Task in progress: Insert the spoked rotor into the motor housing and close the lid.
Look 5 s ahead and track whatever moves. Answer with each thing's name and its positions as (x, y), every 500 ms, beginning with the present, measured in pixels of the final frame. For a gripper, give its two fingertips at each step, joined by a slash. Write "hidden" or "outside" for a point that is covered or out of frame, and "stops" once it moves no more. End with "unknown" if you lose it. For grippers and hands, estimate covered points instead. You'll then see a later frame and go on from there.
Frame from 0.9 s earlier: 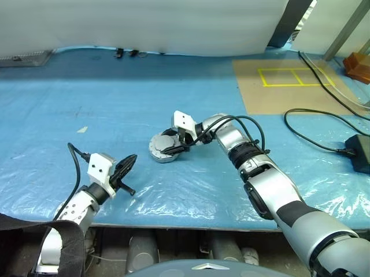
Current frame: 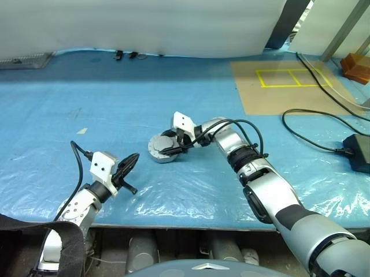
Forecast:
round silver motor housing: (164, 148) (164, 148) (164, 148) (165, 148) (165, 149) (164, 149) (163, 149) (158, 148) (151, 139) (141, 125) (133, 121)
left gripper: (137, 154)/(139, 155) (147, 139)/(150, 140) (160, 141)/(162, 143) (164, 142)/(166, 144) (165, 142)/(166, 144) (164, 142)/(166, 144) (164, 142)/(166, 144) (155, 140)/(156, 142) (127, 137)/(128, 140) (130, 131)/(131, 136) (134, 122)/(133, 131)
right gripper: (158, 152)/(160, 135) (158, 153)/(160, 136) (158, 153)/(160, 136) (158, 154)/(161, 133) (160, 153)/(164, 136) (164, 152)/(166, 144) (167, 151)/(169, 152) (165, 149)/(167, 151) (160, 136)/(162, 142) (152, 123)/(154, 130) (146, 120)/(149, 127)

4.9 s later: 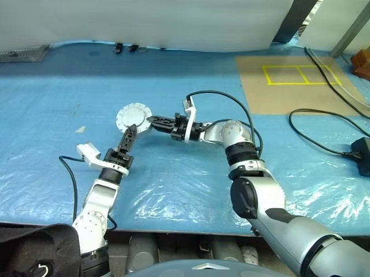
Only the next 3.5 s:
round silver motor housing: (134, 119) (130, 126) (129, 125) (104, 121) (73, 119) (68, 127) (62, 135) (59, 140)
left gripper: (135, 124)/(134, 132) (130, 116)/(130, 127) (127, 116)/(127, 127) (96, 116)/(98, 125) (61, 116)/(66, 122) (50, 122)/(60, 120) (38, 129)/(54, 118) (56, 122)/(79, 114)
right gripper: (146, 119)/(150, 126) (144, 124)/(148, 131) (143, 123)/(147, 130) (150, 106)/(156, 115) (155, 95)/(163, 106) (152, 102)/(163, 105) (149, 109)/(162, 105) (152, 118)/(165, 107)

